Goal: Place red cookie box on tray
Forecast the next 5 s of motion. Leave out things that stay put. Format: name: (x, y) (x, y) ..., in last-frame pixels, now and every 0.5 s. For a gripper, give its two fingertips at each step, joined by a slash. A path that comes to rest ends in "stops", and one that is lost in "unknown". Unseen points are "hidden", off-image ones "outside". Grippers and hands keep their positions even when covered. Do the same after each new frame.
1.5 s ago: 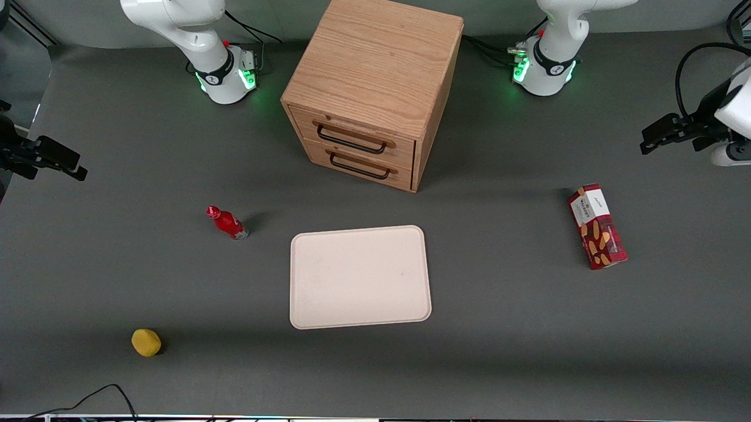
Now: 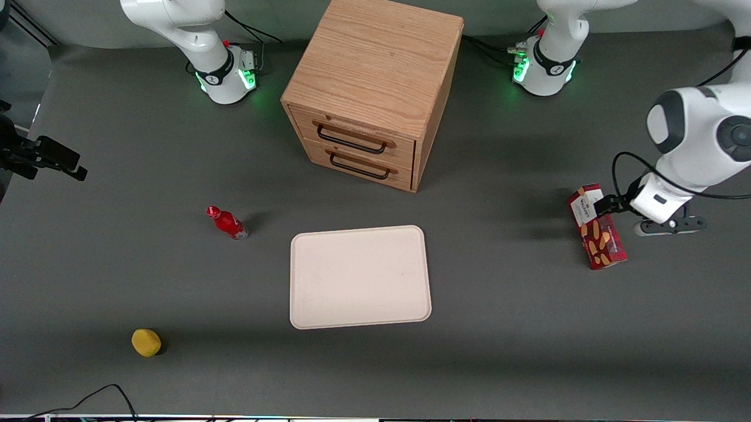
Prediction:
red cookie box: (598, 226) (598, 226) (598, 226) (599, 224) (605, 182) (554, 177) (480, 212) (415, 256) (401, 265) stops
right gripper: (596, 212)/(598, 202) (589, 220)/(600, 211) (584, 227)/(602, 218) (587, 225)/(601, 218) (594, 185)/(609, 177) (541, 181)/(558, 173) (468, 214)/(485, 208) (406, 257)/(421, 253) (392, 266)/(408, 262) stops

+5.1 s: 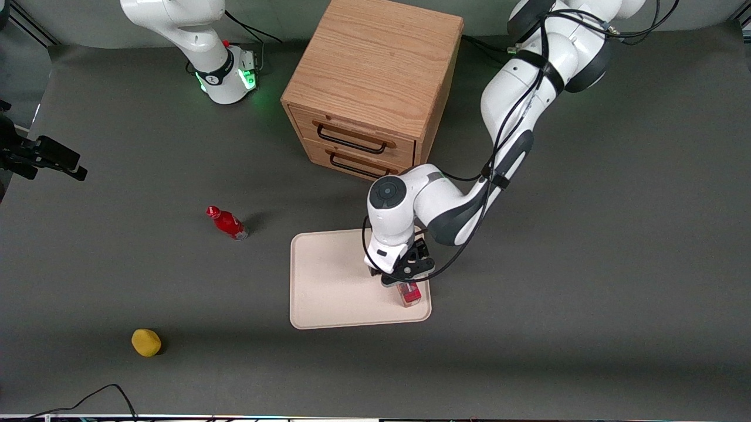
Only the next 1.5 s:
right gripper: (391, 267)/(410, 261) (463, 237)/(474, 228) (535, 206)/(539, 195) (606, 177)/(602, 163)

